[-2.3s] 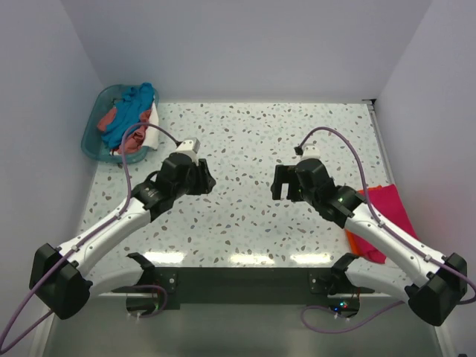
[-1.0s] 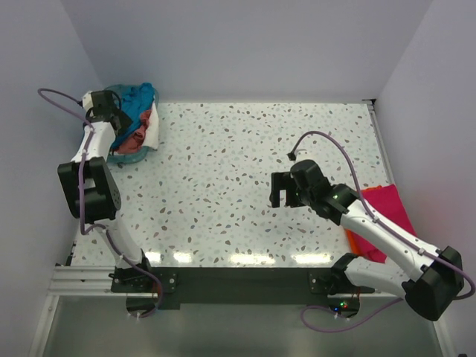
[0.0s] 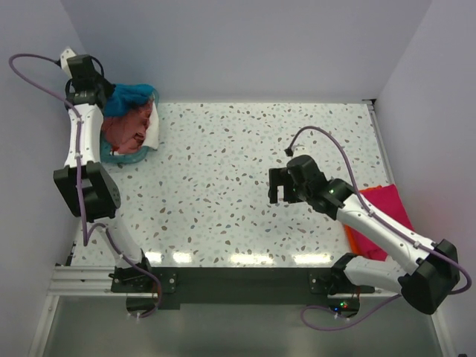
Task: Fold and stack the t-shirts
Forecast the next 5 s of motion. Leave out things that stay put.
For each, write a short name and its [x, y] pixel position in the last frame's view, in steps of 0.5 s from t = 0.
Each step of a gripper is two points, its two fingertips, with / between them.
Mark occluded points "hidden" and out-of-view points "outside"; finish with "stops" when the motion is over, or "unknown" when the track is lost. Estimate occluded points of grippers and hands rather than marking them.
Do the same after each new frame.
teal t-shirt: [125, 98] [192, 92] [235, 161] [241, 187] [241, 187] [235, 181] [237, 177] [239, 177] [239, 177] [239, 174] [244, 153]
robot's left gripper: [108, 87]/[109, 86] [161, 29]/[163, 28] [187, 143]/[200, 138] [216, 182]/[224, 180] [235, 213]/[250, 216] [224, 203]/[224, 203] [178, 140]/[182, 138] [196, 185]/[209, 183] [186, 197]/[203, 193] [185, 182]/[185, 182] [155, 129]/[155, 129]
robot's right gripper: [269, 194]/[294, 191] [270, 170]/[297, 168] [274, 177]/[301, 175] [271, 187]/[296, 186] [276, 184]/[296, 188] [277, 184]/[279, 184] [309, 161]/[314, 163] [305, 167]/[319, 173] [301, 169]/[316, 174] [305, 171]/[305, 171] [330, 133]/[330, 133]

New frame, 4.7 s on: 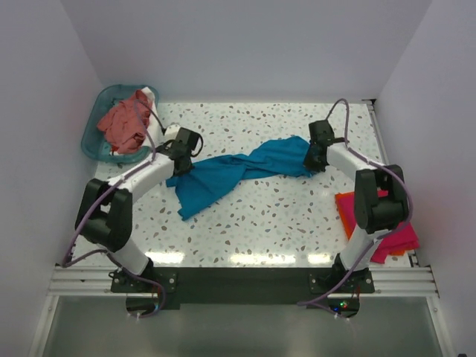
teal t-shirt: [239, 173] [246, 148] [247, 155] [247, 169] [247, 169] [247, 169] [247, 169] [247, 167] [247, 154] [246, 133] [244, 99]
robot's left gripper: [180, 168]/[180, 168] [136, 118]/[136, 118] [152, 102]/[152, 102] [160, 122]/[176, 115] [156, 198]/[166, 189] [166, 219]/[177, 210] [171, 213]/[175, 209] [171, 201]/[171, 201] [135, 135]/[135, 135] [122, 92]/[122, 92] [154, 34]/[154, 34]
robot's right gripper: [309, 169]/[309, 169] [349, 118]/[349, 118] [338, 109]/[339, 109] [308, 126]/[328, 132] [320, 178]/[339, 186] [319, 183]/[336, 193] [321, 180]/[334, 189] [324, 181]/[324, 181] [359, 126]/[359, 126] [371, 88]/[371, 88] [341, 47]/[341, 47]

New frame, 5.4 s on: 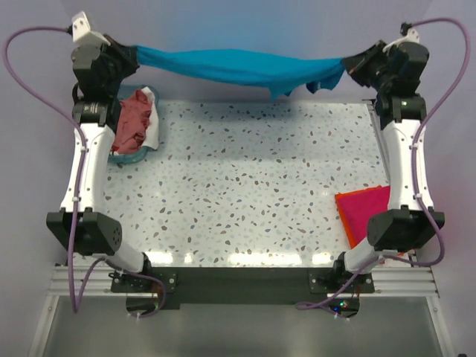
teal t-shirt: [242, 69] [247, 145] [249, 162] [249, 162] [249, 162] [249, 163] [249, 171] [249, 171] [249, 168] [249, 161] [249, 160]
robot's left gripper: [135, 48]/[135, 48] [159, 158]/[159, 158] [164, 183]/[164, 183] [165, 182]/[165, 182] [165, 182]/[165, 182] [164, 188]/[164, 188] [159, 200]/[159, 200] [159, 205]/[159, 205] [161, 190]/[161, 190] [163, 180]/[163, 180] [163, 178]/[163, 178]
robot's right gripper: [344, 60]/[344, 60] [323, 158]/[323, 158] [320, 174]/[334, 184] [312, 206]/[320, 211] [312, 207]/[320, 212] [320, 204]/[320, 204] [326, 213]/[326, 213] [328, 206]/[328, 206] [318, 176]/[318, 176] [312, 151]/[312, 151] [311, 148]/[311, 148]

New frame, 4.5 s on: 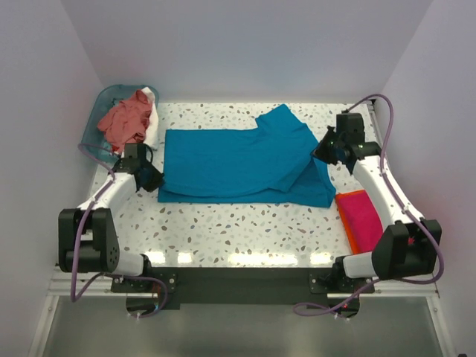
robot's left gripper: [163, 182]/[163, 182] [163, 177]/[163, 177] [164, 174]/[164, 174] [160, 180]/[169, 170] [158, 185]/[164, 178] [165, 190]/[170, 186] [164, 186]/[168, 182] [164, 184]/[168, 180] [165, 180]/[168, 177] [168, 177]/[169, 175] [168, 172]/[170, 170]
robot's right gripper: [313, 154]/[313, 154] [311, 148]/[311, 148] [308, 145]/[308, 145] [305, 145]/[305, 146] [303, 146]/[312, 152] [290, 171]/[297, 174] [280, 177]/[288, 180] [281, 182]/[283, 183] [279, 171]/[279, 171] [274, 161]/[274, 161] [272, 157]/[275, 158]

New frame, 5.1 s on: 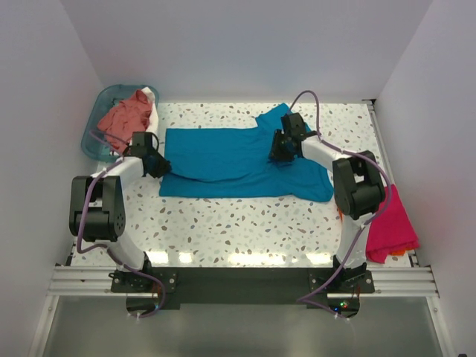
robot's left gripper: [168, 170]/[170, 168] [163, 165]/[173, 154] [161, 164]/[166, 159] [182, 176]/[183, 175] [185, 171]/[190, 168] [184, 169]/[193, 164] [170, 173]/[182, 163] [161, 198]/[174, 186] [157, 200]/[167, 191] [160, 194]/[165, 189] [162, 194]/[162, 194]
robot's right gripper: [269, 157]/[277, 159] [265, 155]/[282, 158] [279, 154]/[282, 154] [283, 164]/[284, 164] [284, 166]/[285, 167] [280, 162]/[284, 162] [272, 157]/[278, 158] [267, 151]/[283, 153] [307, 174]/[322, 181] [314, 194]/[329, 203] [324, 195]/[324, 195]

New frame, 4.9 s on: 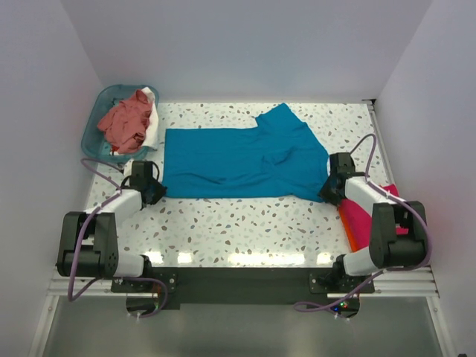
teal t-shirt: [249, 158] [247, 161] [248, 182] [248, 182] [248, 182] [248, 182] [248, 182] [248, 181] [248, 176] [247, 169] [246, 170]
robot's left gripper: [163, 193]/[163, 193] [153, 191]/[153, 191] [146, 210]/[158, 196] [159, 152]/[171, 144] [163, 141]/[171, 138] [164, 145]/[172, 142] [167, 145]/[170, 143] [168, 143]/[169, 143] [168, 137]/[168, 137] [167, 126]/[167, 126] [163, 132]/[163, 132]
robot's right gripper: [322, 198]/[325, 200] [331, 189]/[331, 189] [326, 198]/[345, 213] [309, 149]/[325, 156] [302, 121]/[317, 126] [288, 130]/[303, 131] [286, 130]/[301, 130] [291, 132]/[291, 132] [297, 126]/[297, 126] [303, 112]/[303, 112] [312, 129]/[312, 129]

